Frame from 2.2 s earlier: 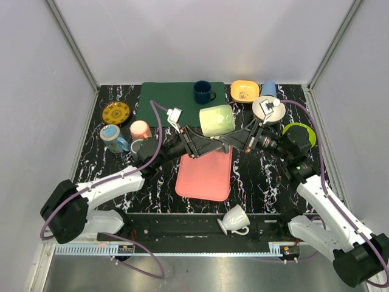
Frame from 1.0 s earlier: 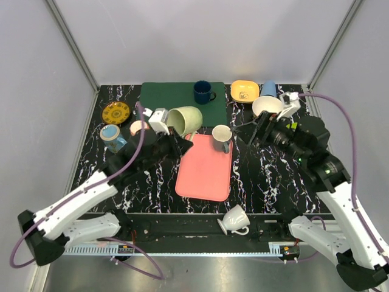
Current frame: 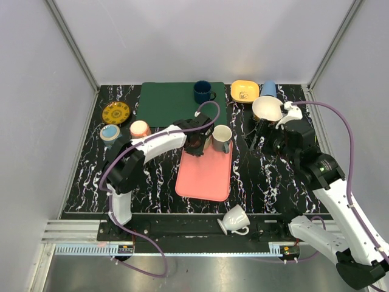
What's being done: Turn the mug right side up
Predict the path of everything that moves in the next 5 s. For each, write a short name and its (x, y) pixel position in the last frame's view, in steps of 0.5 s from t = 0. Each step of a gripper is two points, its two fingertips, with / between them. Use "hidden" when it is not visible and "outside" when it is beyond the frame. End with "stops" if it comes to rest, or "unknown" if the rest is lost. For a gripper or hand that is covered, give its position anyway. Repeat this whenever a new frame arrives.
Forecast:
dark grey mug: hidden hidden hidden hidden (142, 152) (142, 152) (143, 151) (157, 145) (171, 134) (194, 121) (200, 122)
robot's left gripper: (195, 154)/(197, 155) (193, 153)/(202, 155) (164, 140)/(186, 140) (140, 166)/(159, 155) (137, 166)/(151, 157) (143, 161)/(150, 156) (145, 158)/(146, 157) (153, 155)/(155, 155) (166, 146)/(167, 145) (192, 137)/(192, 138) (196, 139)/(197, 139)
robot's right gripper: (245, 137)/(264, 140) (245, 139)/(264, 141) (243, 141)/(261, 143) (238, 141)/(255, 143) (237, 142)/(254, 145) (237, 144)/(254, 147) (237, 144)/(253, 146) (232, 147)/(247, 148) (220, 145)/(227, 145) (205, 150)/(205, 149) (202, 146)/(201, 145)

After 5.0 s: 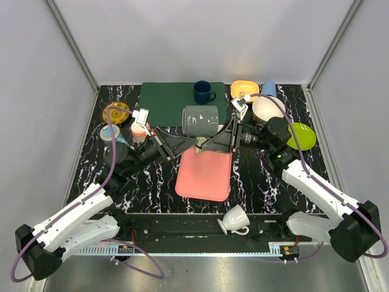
dark grey mug: (201, 122) (199, 117) (196, 115) (198, 124) (211, 146) (216, 162) stops
robot's left gripper: (197, 139)/(197, 139) (197, 136)/(197, 136) (196, 132)/(196, 133) (190, 145)/(195, 151) (153, 152)/(167, 150) (141, 160)/(156, 155) (140, 164)/(156, 159) (141, 166)/(157, 160) (135, 149)/(151, 138) (146, 141)/(157, 134) (142, 140)/(150, 134)
robot's right gripper: (202, 146)/(201, 145) (200, 142)/(199, 142) (197, 136)/(197, 136) (200, 144)/(201, 144) (222, 160)/(224, 159) (222, 175)/(224, 174) (224, 174)/(227, 173) (218, 177)/(229, 174) (214, 149)/(229, 145) (216, 148)/(231, 144) (218, 150)/(234, 145)

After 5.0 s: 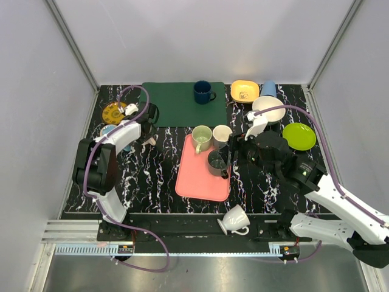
pink mug: (142, 132) (141, 132) (147, 130) (168, 118) (172, 119) (173, 119) (172, 123) (182, 135) (187, 154) (191, 162) (193, 162)
robot's left gripper: (142, 140)/(150, 134) (145, 137)/(146, 135) (147, 136)/(149, 135) (167, 130)/(167, 129) (170, 133)/(170, 133) (172, 136)/(172, 136) (173, 136)/(173, 136) (154, 144)/(162, 141) (124, 169)/(137, 158) (121, 172)/(134, 161) (120, 172)/(134, 161)
robot's right gripper: (218, 150)/(234, 145) (218, 152)/(234, 147) (217, 152)/(232, 148) (190, 157)/(198, 152) (176, 156)/(182, 152) (173, 141)/(176, 139) (173, 141)/(174, 140) (192, 152)/(193, 151) (197, 171)/(198, 170) (200, 175)/(201, 175) (202, 176)/(203, 175)

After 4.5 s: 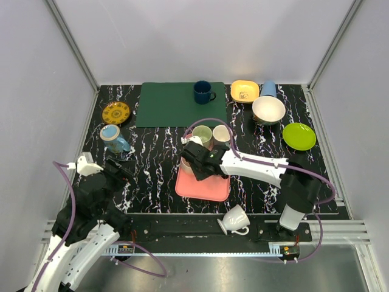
blue butterfly mug: (114, 139) (114, 139) (114, 139) (114, 139) (114, 139) (115, 139) (113, 137) (132, 134) (144, 126) (157, 115) (160, 113)
robot's left gripper: (121, 172)/(134, 161) (120, 172)/(134, 161) (121, 171)/(136, 159) (110, 160)/(122, 148) (117, 146)/(127, 135) (113, 144)/(121, 135) (115, 139)/(117, 136) (129, 141)/(131, 138) (139, 135)/(140, 132) (148, 124)/(148, 122) (149, 122)/(149, 120)
robot's right gripper: (200, 175)/(201, 175) (202, 175)/(203, 175) (193, 172)/(208, 165) (199, 154)/(217, 147) (203, 155)/(221, 147) (205, 155)/(223, 146) (205, 155)/(223, 147) (198, 156)/(215, 148) (178, 155)/(188, 153) (167, 143)/(169, 147) (160, 132)/(161, 136)

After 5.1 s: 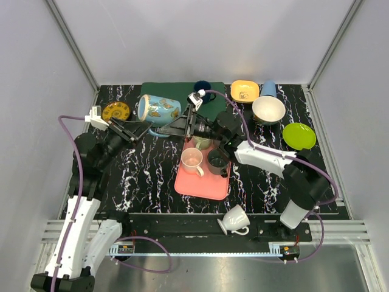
blue butterfly mug: (160, 113) (156, 111) (154, 110) (166, 112) (204, 136) (218, 174) (216, 180) stops
robot's left gripper: (151, 123)/(151, 121) (151, 124)/(152, 122) (150, 126)/(151, 124) (155, 131)/(157, 128) (148, 138)/(153, 134) (146, 144)/(151, 139) (148, 150)/(153, 145) (149, 154)/(155, 149) (150, 157)/(155, 152) (150, 158)/(156, 152) (153, 159)/(159, 154)
robot's right gripper: (160, 130)/(160, 135) (157, 127)/(157, 129) (157, 127)/(157, 128) (171, 129)/(171, 130) (210, 152)/(213, 150) (225, 184)/(228, 182) (223, 191)/(226, 188) (222, 189)/(225, 187) (220, 190)/(223, 188) (218, 195)/(229, 190) (227, 182)/(244, 182)

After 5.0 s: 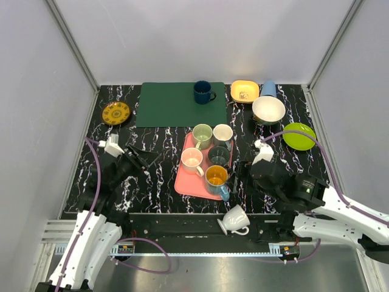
white footed mug: (235, 220) (235, 220) (235, 220) (235, 220) (235, 220) (237, 223) (233, 222) (220, 198) (196, 167) (196, 172) (198, 169)
robot's left gripper: (153, 159)/(159, 154) (188, 198)/(195, 202) (210, 210)/(220, 223) (224, 208)/(233, 225) (224, 213)/(231, 229) (226, 222)/(232, 235) (222, 221)/(228, 234) (208, 197)/(216, 211) (180, 169)/(192, 180) (185, 175)/(194, 188) (187, 175)/(195, 187)
robot's right gripper: (227, 182)/(244, 182) (236, 190)/(251, 196) (242, 186)/(254, 192) (242, 182)/(254, 187) (244, 181)/(256, 186) (245, 181)/(258, 185) (246, 178)/(258, 183) (240, 176)/(253, 178) (221, 189)/(233, 184) (197, 191)/(207, 181) (200, 183)/(201, 181)

